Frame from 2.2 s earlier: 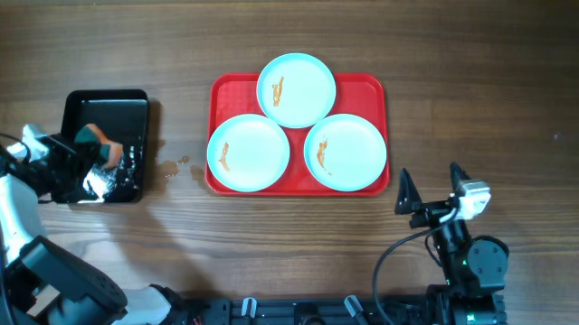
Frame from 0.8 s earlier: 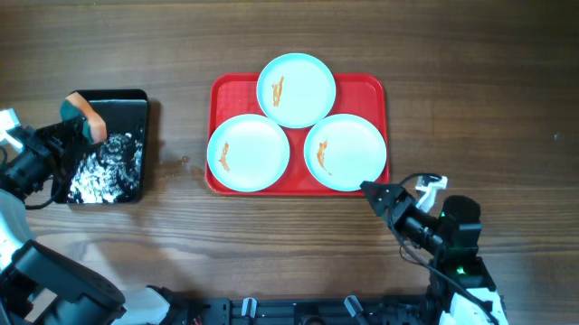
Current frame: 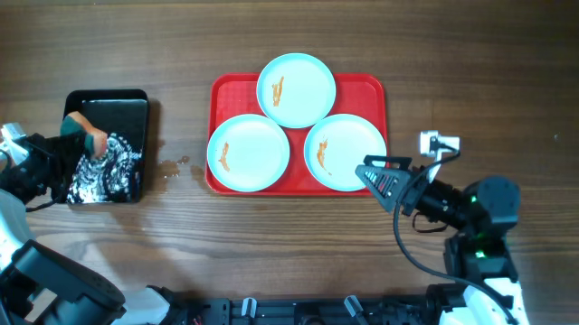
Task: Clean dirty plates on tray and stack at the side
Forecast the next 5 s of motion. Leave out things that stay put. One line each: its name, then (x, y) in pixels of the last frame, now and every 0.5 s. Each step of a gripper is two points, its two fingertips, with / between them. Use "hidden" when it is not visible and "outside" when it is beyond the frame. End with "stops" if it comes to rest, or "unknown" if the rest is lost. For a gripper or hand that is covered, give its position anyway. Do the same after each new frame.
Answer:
robot's left gripper: (79, 132)/(79, 131) (79, 133)/(79, 133) (81, 134)/(81, 134) (81, 134)/(81, 134) (81, 134)/(81, 134) (81, 134)/(81, 134) (81, 134)/(81, 134) (81, 134)/(81, 134) (80, 132)/(80, 132) (85, 130)/(85, 130) (94, 131)/(94, 131)
robot's right gripper: (359, 167)/(367, 157) (320, 157)/(354, 146) (258, 138)/(297, 129) (271, 140)/(290, 138) (278, 138)/(295, 137) (277, 139)/(293, 138) (277, 144)/(289, 144) (279, 147)/(292, 146) (282, 150)/(292, 150) (278, 150)/(294, 149) (271, 148)/(298, 149)

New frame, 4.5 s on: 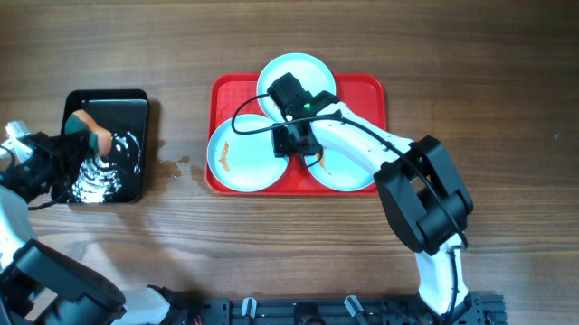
orange and green sponge: (89, 132) (93, 132) (100, 133) (109, 132) (122, 121) (174, 121) (223, 136) (238, 147) (240, 155) (243, 163) (237, 165)
robot's left gripper: (85, 130)/(85, 130) (94, 131)/(94, 131) (97, 131)/(97, 131) (112, 121)/(112, 121) (113, 121)/(113, 121) (169, 110)/(169, 110) (220, 128)/(220, 128) (251, 143)/(251, 143) (250, 152)/(250, 152) (248, 155)/(248, 155) (225, 159)/(225, 159)
robot's right gripper: (278, 150)/(294, 149) (271, 148)/(298, 149) (274, 149)/(295, 150) (285, 151)/(286, 151) (285, 151)/(286, 151) (285, 150)/(285, 150) (284, 150)/(285, 150) stops

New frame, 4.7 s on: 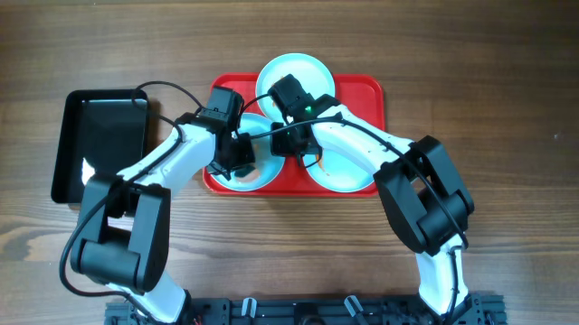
orange and green sponge: (244, 166) (232, 165) (219, 164) (227, 155) (240, 149) (243, 153) (234, 160) (225, 167) (218, 172) (227, 162) (242, 149)
robot's left gripper: (242, 156)/(242, 156) (217, 159)/(218, 159) (206, 154)/(206, 154) (226, 142)/(226, 142) (237, 129)/(237, 128) (241, 137)/(241, 137) (218, 143)/(218, 143) (218, 154)/(218, 154) (213, 163)/(213, 163) (223, 149)/(223, 149) (238, 135)/(239, 135)

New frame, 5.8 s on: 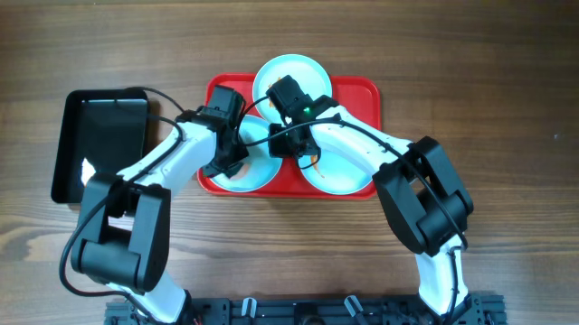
orange and green sponge: (234, 165) (209, 163) (199, 152) (173, 155) (156, 159) (147, 161) stops
light blue plate: (242, 153) (242, 153) (242, 153) (249, 153) (265, 138) (274, 129) (270, 127) (265, 116) (257, 112) (251, 112) (249, 117)
robot's left gripper: (226, 157)/(226, 157) (203, 154)/(203, 154) (187, 134)/(188, 134) (158, 141)/(158, 141) (141, 146)/(141, 146) (133, 150)/(133, 150) stops
robot's right gripper: (281, 151)/(281, 151) (280, 151)/(281, 151) (280, 151)/(281, 151) (287, 149)/(287, 149) (296, 124)/(297, 124) (313, 114)/(313, 114) (303, 111)/(303, 111) (302, 99)/(302, 99) (291, 99)/(291, 99) (276, 103)/(277, 102) (261, 118)/(262, 117)

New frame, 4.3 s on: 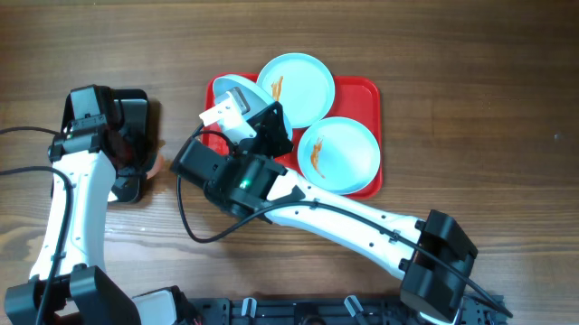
light blue plate: (252, 110) (250, 115) (248, 121) (249, 119) (255, 108) (260, 99) (271, 96) (327, 78) (384, 60) (455, 84) (460, 119)
robot's right gripper: (277, 103)/(278, 103) (265, 114)/(265, 114) (275, 116)/(275, 116) (286, 109)/(287, 109) (280, 86)/(281, 86) (275, 89)/(275, 89) (273, 90)/(273, 90) (287, 98)/(288, 98) (426, 67)/(427, 67) (500, 118)/(500, 118) (485, 128)/(505, 161)

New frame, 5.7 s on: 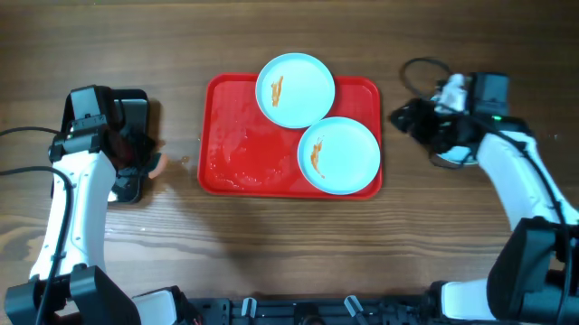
light blue plate: (338, 155) (338, 155) (337, 155) (328, 156) (294, 155) (274, 155) (271, 154) stops
light blue plate: (295, 90) (295, 90) (294, 90) (291, 88) (280, 82) (276, 79) stops
robot's right gripper: (387, 119)/(408, 131) (361, 133)/(383, 136) (362, 135)/(379, 136) (355, 140)/(368, 140) (321, 153)/(332, 152) (277, 157)/(290, 156) (302, 143)/(305, 143) (322, 145)/(322, 145) (297, 154)/(297, 154) (341, 128)/(341, 128) (314, 146)/(314, 146)

